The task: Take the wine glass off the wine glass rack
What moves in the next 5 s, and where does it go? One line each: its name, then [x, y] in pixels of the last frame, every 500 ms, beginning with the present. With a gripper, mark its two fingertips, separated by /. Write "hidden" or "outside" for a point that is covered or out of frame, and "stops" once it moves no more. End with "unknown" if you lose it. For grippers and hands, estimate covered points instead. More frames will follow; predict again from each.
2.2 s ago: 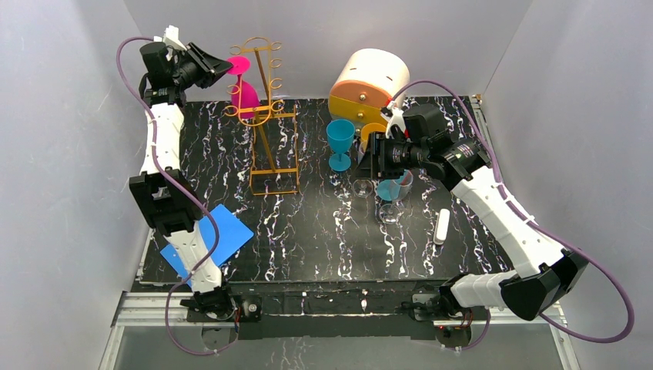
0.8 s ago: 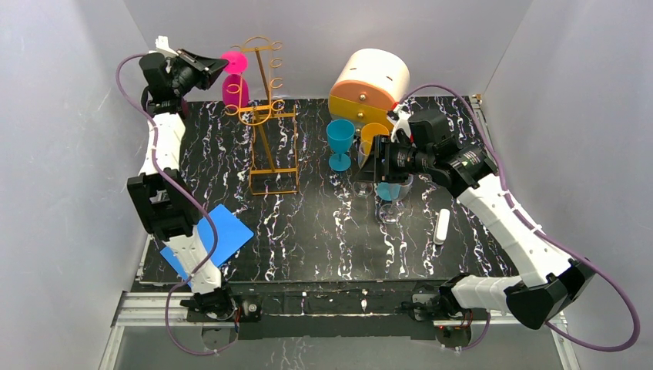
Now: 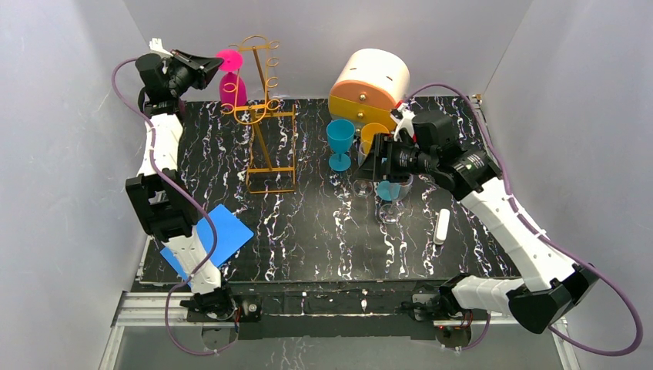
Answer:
pink wine glass: [233, 81] [231, 77] [229, 77] [226, 79] [226, 83] [213, 85] [190, 98] [185, 133] [203, 176] [234, 189] [279, 195]
robot's left gripper: [220, 60]/[220, 59] [218, 55]/[218, 54] [216, 53]/[216, 52] [216, 56]/[217, 55] [215, 59]/[215, 58] [201, 60]/[201, 59] [192, 71]/[192, 70] [174, 98]/[175, 97] [209, 157]/[210, 156] [263, 194]/[264, 194] [292, 191]/[293, 191]
robot's right gripper: [354, 175]/[371, 175] [354, 173]/[370, 172] [355, 172]/[372, 171] [356, 173]/[372, 172] [356, 172]/[373, 171] [356, 172]/[373, 171] [356, 172]/[373, 171] [357, 174]/[374, 172] [362, 158]/[382, 157] [350, 159]/[368, 163] [332, 174]/[343, 179]

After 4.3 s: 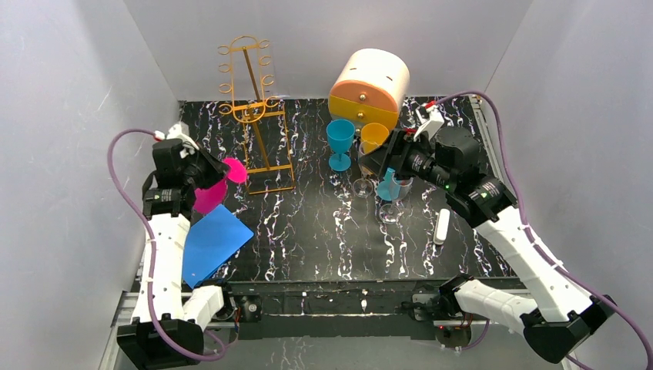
pink wine glass: [215, 187] [261, 192] [306, 198] [322, 185] [325, 185] [327, 185] [325, 180] [317, 178] [313, 184] [319, 198] [325, 206]
robot's left gripper: [227, 166]/[228, 166] [274, 193]/[275, 193] [309, 189]/[309, 189] [318, 176]/[319, 177] [322, 181]/[323, 182] [327, 195]/[330, 196] [329, 196]/[330, 196] [319, 207]/[319, 208] [308, 226]/[308, 228] [305, 241]/[305, 242] [306, 246]/[306, 247]
robot's right gripper: [360, 158]/[380, 159] [340, 165]/[356, 169] [331, 178]/[337, 181] [332, 186]/[334, 187] [332, 186]/[332, 186] [335, 184]/[335, 184] [334, 186]/[340, 185] [356, 164]/[375, 167] [351, 169]/[368, 172] [337, 165]/[345, 166] [331, 174]/[332, 176]

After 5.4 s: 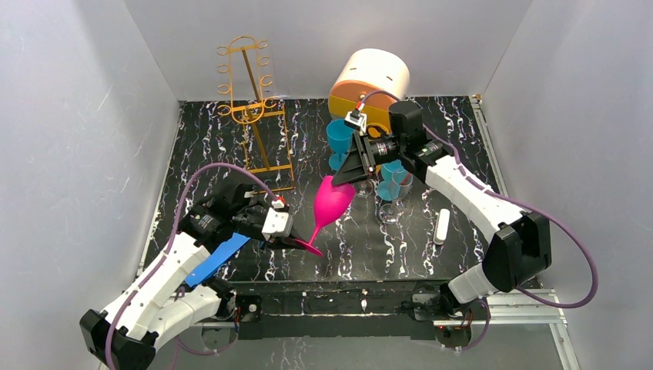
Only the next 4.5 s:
pink wine glass: [329, 210] [329, 210] [329, 210] [332, 206] [345, 202] [357, 203] [364, 201] stops
robot's left gripper: [307, 246]/[306, 247] [306, 243]/[306, 244] [305, 238]/[304, 247] [299, 219]/[299, 256] [266, 183]/[294, 201] [232, 173]/[267, 172] [223, 169]/[260, 168] [202, 172]/[238, 164] [191, 185]/[221, 167] [164, 148]/[196, 127]
robot's right gripper: [330, 183]/[331, 184] [332, 185]/[332, 185] [332, 187]/[332, 187] [330, 186]/[330, 186] [337, 192]/[337, 192] [349, 198]/[349, 198] [351, 198]/[353, 197] [337, 186]/[359, 175] [369, 156]/[397, 153] [409, 127]/[438, 133]

